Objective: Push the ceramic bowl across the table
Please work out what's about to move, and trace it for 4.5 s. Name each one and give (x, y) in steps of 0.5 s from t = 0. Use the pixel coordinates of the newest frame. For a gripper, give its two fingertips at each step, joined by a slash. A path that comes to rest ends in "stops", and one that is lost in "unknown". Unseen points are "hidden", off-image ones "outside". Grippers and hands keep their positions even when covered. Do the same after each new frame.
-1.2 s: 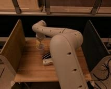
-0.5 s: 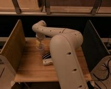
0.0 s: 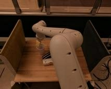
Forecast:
reddish-brown ceramic bowl: hidden hidden hidden hidden hidden hidden (58, 46) (58, 46) (60, 47) (63, 47)
robot's right gripper: (38, 47)/(44, 39) (38, 47)/(44, 39) (40, 45)/(43, 41) (43, 40)/(43, 40) (48, 37)/(48, 37) (47, 37)/(48, 37) (47, 39)/(47, 38) (48, 42)/(48, 41) (51, 46)/(52, 45) (55, 45)/(56, 45)

